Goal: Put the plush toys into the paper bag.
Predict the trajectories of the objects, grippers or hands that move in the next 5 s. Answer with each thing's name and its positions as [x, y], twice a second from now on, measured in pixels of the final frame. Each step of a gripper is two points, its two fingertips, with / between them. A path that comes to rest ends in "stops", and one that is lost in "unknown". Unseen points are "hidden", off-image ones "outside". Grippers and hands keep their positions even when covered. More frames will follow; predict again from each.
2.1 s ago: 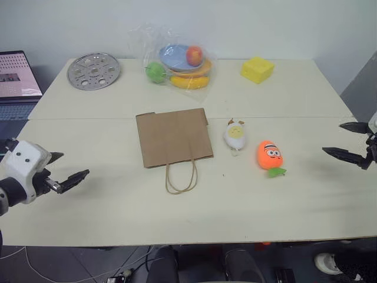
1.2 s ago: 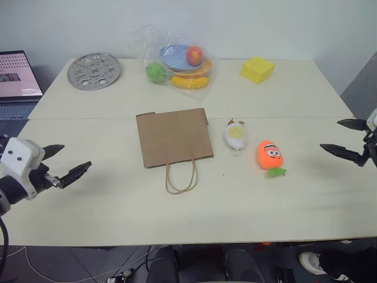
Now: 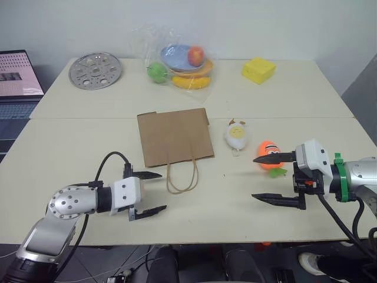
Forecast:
brown paper bag: [175, 139] [178, 139] [178, 139] [179, 138] [182, 137] [181, 135] [176, 131] [173, 127] [175, 127] stops
left gripper: [163, 176]/[167, 206] [171, 181]/[174, 195] [172, 179]/[172, 181] [171, 162]/[172, 165] [179, 151]/[179, 154] [175, 133]/[176, 135] [160, 106]/[161, 109] [151, 91]/[152, 94] [163, 112]/[164, 114] [165, 113]/[166, 116] [166, 111]/[167, 114]
right gripper: [253, 160]/[252, 195] [252, 161]/[250, 196] [248, 162]/[245, 196] [230, 158]/[227, 186] [198, 155]/[197, 167] [182, 148]/[183, 151] [185, 148]/[186, 151] [188, 146]/[189, 149] [200, 140]/[198, 148] [235, 139]/[230, 159] [235, 138]/[232, 149]

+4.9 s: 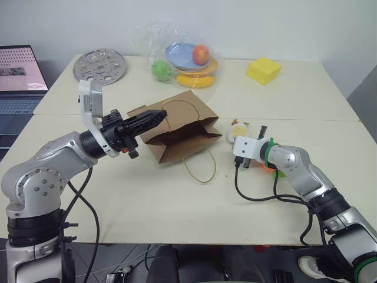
white and yellow plush toy: [239, 136] [224, 156] [178, 139] [176, 142] [176, 140] [174, 140] stops
orange carrot plush toy: [273, 159] [273, 159] [273, 159] [275, 159] [276, 160] [273, 159] [265, 160] [205, 136] [193, 126] [195, 128] [196, 128]
left gripper: [166, 111]/[167, 114] [167, 110]/[168, 113] [168, 108]/[170, 111] [163, 101]/[164, 104] [161, 100]/[162, 103] [159, 101]/[160, 104] [158, 100]/[159, 103] [160, 97]/[161, 100] [161, 96]/[162, 99] [161, 94]/[162, 97] [161, 93]/[162, 96]
right gripper: [237, 133]/[234, 146] [224, 156]/[223, 161] [176, 136]/[174, 141] [178, 128]/[167, 142] [220, 130]/[217, 161] [270, 149]/[269, 172] [264, 156]/[266, 165] [206, 131]/[205, 143] [188, 116]/[186, 135] [194, 121]/[189, 149] [215, 149]/[203, 168]

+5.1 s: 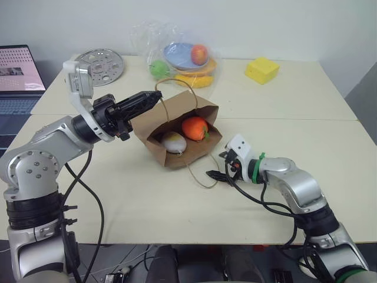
brown paper bag: [177, 129] [184, 129] [194, 129] [197, 130] [199, 130] [200, 132] [202, 133] [203, 136] [204, 135] [202, 133] [200, 132]
white and yellow plush toy: [174, 143] [177, 144] [181, 145] hidden hidden hidden [188, 147] [191, 148] [192, 149] hidden hidden
orange carrot plush toy: [196, 129] [199, 130] [204, 132] [204, 132] [207, 132] [208, 133] [208, 134] [210, 135] [211, 136] [209, 135] [207, 134]
left gripper: [161, 93]/[162, 96] [165, 84]/[166, 87] [170, 73]/[172, 76] [166, 76]/[170, 82] [141, 81]/[157, 96] [149, 101]/[163, 119] [156, 122]/[169, 142] [160, 129]/[171, 151] [164, 130]/[175, 153] [153, 130]/[166, 151] [146, 131]/[159, 151]
right gripper: [219, 154]/[206, 172] [220, 141]/[211, 153] [224, 127]/[220, 132] [232, 117]/[226, 122] [254, 101]/[238, 115] [251, 118]/[239, 141] [247, 135]/[241, 167] [244, 140]/[240, 174] [242, 140]/[238, 173] [244, 138]/[240, 171] [246, 139]/[242, 172]

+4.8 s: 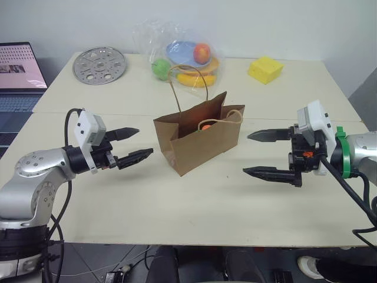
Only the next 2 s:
brown paper bag: [200, 132] [200, 132] [201, 132] [205, 132] [211, 130]
left gripper: [140, 130]/[153, 150] [156, 133]/[168, 153] [174, 135]/[194, 154] [182, 137]/[190, 143] [189, 136]/[192, 137]
right gripper: [247, 137]/[243, 170] [244, 141]/[241, 176] [243, 145]/[240, 180] [252, 139]/[246, 175] [267, 135]/[257, 169]

